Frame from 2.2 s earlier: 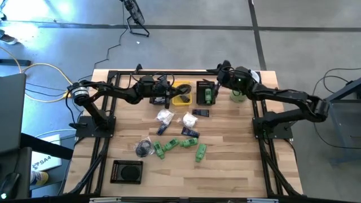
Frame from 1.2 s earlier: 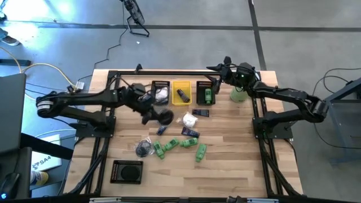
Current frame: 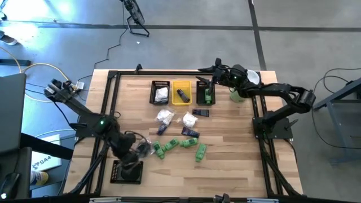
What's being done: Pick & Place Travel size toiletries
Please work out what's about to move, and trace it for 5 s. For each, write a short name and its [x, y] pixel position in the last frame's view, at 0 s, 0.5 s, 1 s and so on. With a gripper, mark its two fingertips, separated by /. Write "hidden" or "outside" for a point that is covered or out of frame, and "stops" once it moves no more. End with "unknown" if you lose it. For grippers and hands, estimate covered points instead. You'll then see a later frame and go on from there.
black item in clear bag: [130, 166] [125, 172] [126, 172] [127, 173] stops
robot's left gripper: [126, 162]/[127, 163] [117, 170]/[118, 170] [117, 168]/[120, 171] [119, 171]/[122, 174] [131, 174]/[133, 175] [143, 164]/[143, 164] [150, 145]/[150, 145] [136, 138]/[136, 139] [143, 141]/[143, 142] [149, 149]/[149, 149] [141, 151]/[141, 152]

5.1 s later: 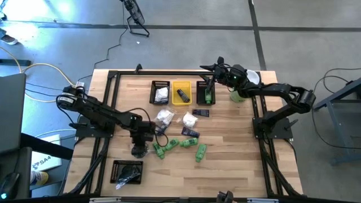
black item in clear bag: [140, 150] [147, 137] [153, 127] [153, 127] [153, 127] [153, 127] [153, 127] [153, 127] [155, 127] stops
dark blue tube: [162, 129] [166, 126] [169, 123] stops
robot's left gripper: [142, 150]/[142, 151] [151, 134]/[151, 134] [159, 126]/[159, 126] [149, 125]/[149, 125] [145, 123]/[146, 125] [142, 121]/[148, 124] [144, 124]/[149, 125] [143, 128]/[148, 129] [145, 130]/[149, 130] [148, 128]/[152, 128] [143, 126]/[148, 126]

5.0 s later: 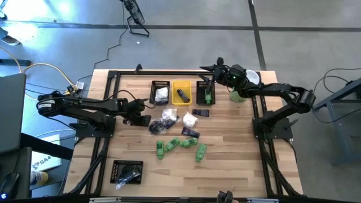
robot's left gripper: [143, 126]/[148, 126] [146, 125]/[150, 126] [151, 125]/[154, 125] [153, 126]/[156, 127] [155, 126]/[156, 127] stops
robot's right gripper: [197, 74]/[200, 68] [197, 74]/[200, 68] [197, 74]/[200, 68] [197, 74]/[200, 68] [197, 74]/[200, 68] [197, 74]/[200, 68] [197, 74]/[200, 68] [197, 74]/[200, 68] [197, 74]/[200, 68] [198, 73]/[201, 68] [201, 68]/[205, 63]

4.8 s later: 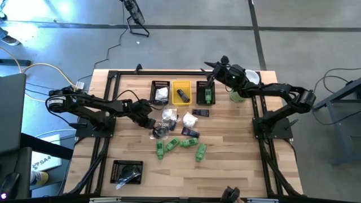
black item in clear bag: [160, 131] [160, 131] [160, 132] [160, 133] [158, 136] [147, 146] [136, 156] [127, 169] [124, 174] stops
robot's left gripper: [153, 128]/[153, 128] [153, 128]/[153, 128] [153, 129]/[153, 129] [153, 129]/[153, 129] [157, 128]/[157, 128] [151, 120]/[151, 120] [137, 140]/[137, 140] [123, 163]/[123, 163] [119, 167]/[119, 167] [121, 167]/[121, 168] [118, 166]/[120, 173]

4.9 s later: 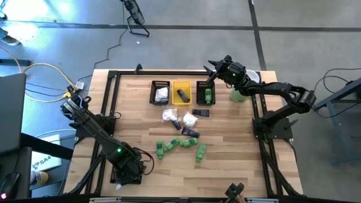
robot's left gripper: [119, 165]/[121, 172] [119, 167]/[120, 173] [130, 161]/[130, 162] [146, 145]/[146, 145] [147, 132]/[147, 132] [157, 112]/[157, 112] [159, 93]/[159, 93] [158, 95]/[158, 95] stops
robot's right gripper: [204, 66]/[208, 62] [204, 66]/[208, 61] [204, 66]/[208, 61] [201, 69]/[205, 64] [198, 74]/[201, 69] [197, 78]/[200, 73] [201, 72]/[204, 67] [198, 75]/[201, 71] [197, 95]/[198, 90] [195, 111]/[195, 106] [194, 114]/[195, 109]

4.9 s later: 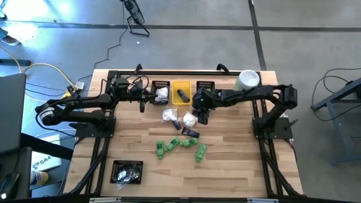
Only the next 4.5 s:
dark blue tube: [201, 113] [201, 113] [201, 113] [201, 113] [200, 112] [194, 101] [188, 90] [184, 85] [183, 87] [182, 87]
robot's left gripper: [158, 96]/[158, 96] [158, 96]/[158, 96] [158, 96]/[158, 96] [157, 96]/[157, 96] [158, 96]/[158, 96] [158, 96]/[158, 96] [157, 92]/[157, 92] [156, 89]/[156, 89] stops
robot's right gripper: [194, 114]/[195, 109] [194, 115]/[195, 109] [196, 117]/[197, 112] [197, 118]/[197, 114] [196, 113]/[196, 110] [184, 88]/[186, 85] [180, 83]/[182, 80] [175, 84]/[176, 80] [177, 85]/[178, 82] [178, 86]/[179, 83]

